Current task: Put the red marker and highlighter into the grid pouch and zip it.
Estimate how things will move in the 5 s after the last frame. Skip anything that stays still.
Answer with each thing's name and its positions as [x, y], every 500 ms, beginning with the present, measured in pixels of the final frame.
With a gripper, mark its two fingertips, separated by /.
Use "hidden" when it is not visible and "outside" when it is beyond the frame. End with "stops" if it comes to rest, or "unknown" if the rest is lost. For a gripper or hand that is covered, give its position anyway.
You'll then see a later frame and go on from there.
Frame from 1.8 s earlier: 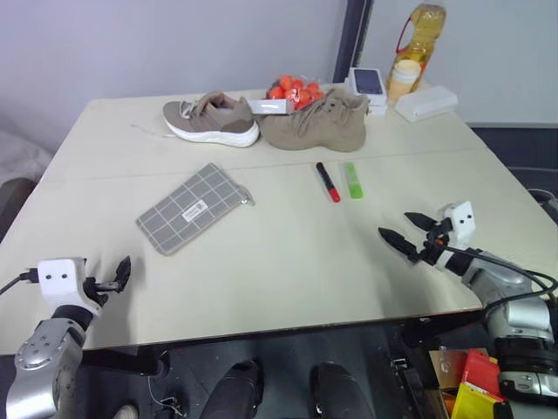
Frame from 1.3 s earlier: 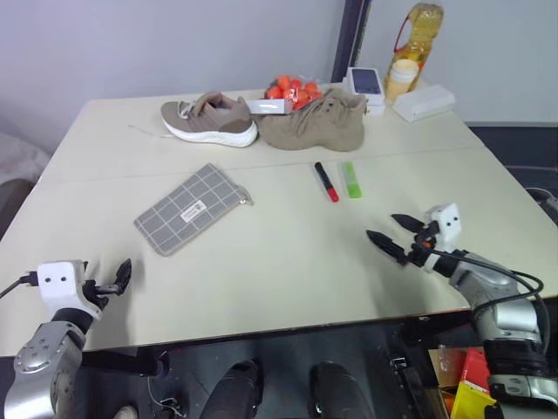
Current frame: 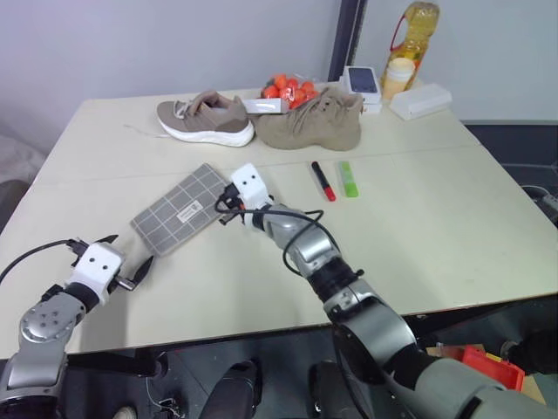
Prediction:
gray grid zipper pouch: [188, 209] [188, 209] [188, 209] [189, 205] [189, 201] [203, 199] stops
left gripper: [119, 235]/[153, 256] [122, 232]/[155, 255] [124, 229]/[156, 255] [157, 220]/[173, 238] [191, 217]/[192, 221] [206, 214]/[208, 219] [195, 219]/[211, 237] [181, 221]/[195, 244] [202, 224]/[205, 230] [193, 225]/[205, 246] [183, 221]/[200, 254]
right gripper: [220, 194]/[223, 190] [229, 209]/[231, 206] [237, 223]/[239, 221] [252, 219]/[253, 216] [262, 213]/[264, 210] stops

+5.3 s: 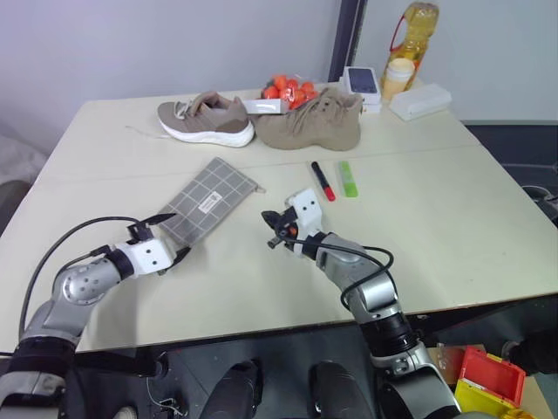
gray grid zipper pouch: [204, 202] [207, 196] [225, 198] [241, 203] [245, 204] [252, 200] [261, 196] [255, 193] [246, 189] [247, 186] [250, 185]
black marker with red cap: [323, 181] [323, 181] [323, 181] [323, 181] [323, 181] [323, 181] [323, 181] [323, 181] [318, 181] [312, 180] [310, 182]
left gripper: [177, 213]/[191, 247] [197, 219]/[199, 224] [207, 214]/[210, 218] [215, 221]/[219, 225] [219, 222]/[223, 226] [225, 216]/[229, 221] [233, 210]/[238, 215] [230, 206]/[235, 210] [225, 205]/[230, 208] [225, 201]/[230, 205] [226, 199]/[231, 203]
right gripper: [261, 214]/[263, 211] [263, 212]/[265, 209] [274, 203]/[276, 201] [284, 197]/[287, 194] [278, 206]/[281, 202] [249, 218]/[251, 215] [234, 235]/[244, 215] [274, 223]/[296, 192] [313, 196]/[325, 185] [322, 194]/[329, 186] [324, 198]/[332, 189]

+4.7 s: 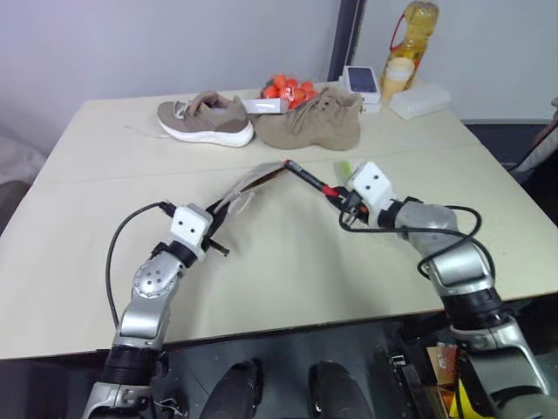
gray grid zipper pouch: [248, 185] [251, 186] [254, 187] [255, 186] [261, 200] [270, 214] [266, 203] [254, 186] [252, 184] [258, 186] [267, 194]
black marker with red cap: [311, 179] [308, 184] [305, 190] [303, 193] [302, 208] [289, 218] hidden hidden hidden hidden hidden
green highlighter: [348, 179] [348, 179] [348, 179] [348, 179] [348, 179] [348, 179] [348, 179] [349, 178] [343, 179] [322, 189] [311, 200]
left gripper: [225, 198]/[230, 203] [227, 199]/[232, 204] [229, 200]/[234, 205] [230, 201]/[235, 205] [239, 214]/[243, 219] [249, 227]/[254, 233] [242, 215]/[247, 220] [228, 195]/[232, 200] [228, 197]/[232, 201] [234, 199]/[239, 204] [243, 206]/[248, 212]
right gripper: [325, 196]/[333, 187] [323, 200]/[331, 191] [321, 205]/[329, 196] [319, 207]/[327, 198] [318, 217]/[323, 208] [307, 228]/[311, 207] [317, 214]/[327, 191] [344, 191]/[358, 177] [347, 193]/[356, 182] [333, 203]/[342, 190] [322, 213]/[329, 198]

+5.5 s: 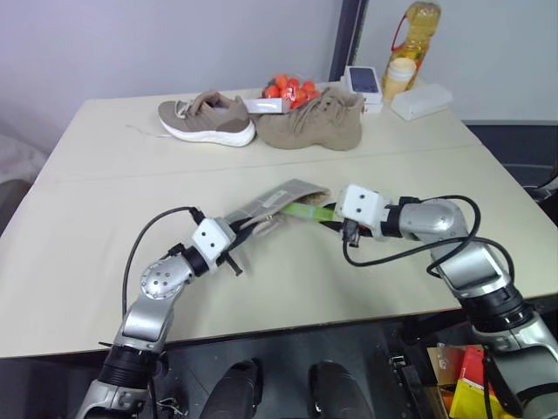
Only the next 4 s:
gray grid zipper pouch: [275, 204] [282, 213] [294, 186] [304, 168] [301, 170] [301, 170] [299, 173] [293, 180] [287, 187]
green highlighter: [307, 211] [294, 218] [300, 185] hidden hidden hidden hidden hidden hidden
left gripper: [253, 217]/[257, 223] [262, 229]/[266, 235] [265, 200]/[270, 206] [267, 182]/[274, 188] [263, 182]/[270, 188] [262, 182]/[268, 188] [259, 183]/[265, 188] [252, 184]/[259, 189] [245, 188]/[252, 191]
right gripper: [317, 222]/[323, 206] [309, 228]/[314, 196] [297, 218]/[312, 183] [283, 198]/[296, 181] [301, 178]/[306, 173] [293, 185]/[296, 183] [299, 189]/[300, 186] [333, 179]/[333, 175] [368, 168]/[369, 164]

